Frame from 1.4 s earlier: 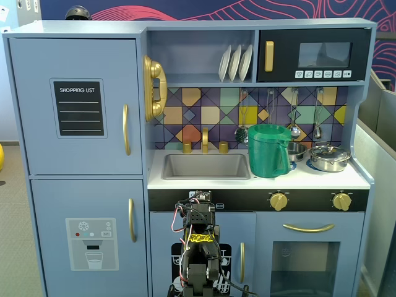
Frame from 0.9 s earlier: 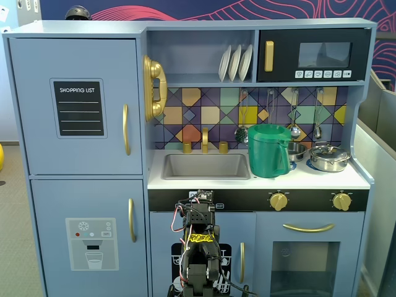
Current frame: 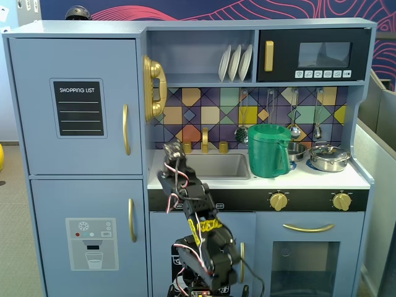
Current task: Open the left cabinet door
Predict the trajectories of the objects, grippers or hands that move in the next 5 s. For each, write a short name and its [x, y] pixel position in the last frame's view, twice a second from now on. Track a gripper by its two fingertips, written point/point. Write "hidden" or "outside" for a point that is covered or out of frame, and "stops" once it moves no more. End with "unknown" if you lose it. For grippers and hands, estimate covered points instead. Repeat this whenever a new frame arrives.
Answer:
blue cabinet door with shopping list: [79, 107] [79, 107] [79, 107] [78, 108] [74, 112] [73, 113] [73, 112] [70, 114] [57, 119] [48, 123] [48, 123]
gripper: [169, 172]/[168, 173] [139, 142]/[128, 148] [131, 135]/[120, 140] [118, 133]/[109, 138] [87, 152]/[80, 161] [109, 153]/[101, 161] [155, 147]/[147, 151] [131, 152]/[124, 157] [81, 168]/[76, 177] [158, 170]/[153, 174] [211, 236]/[205, 236]

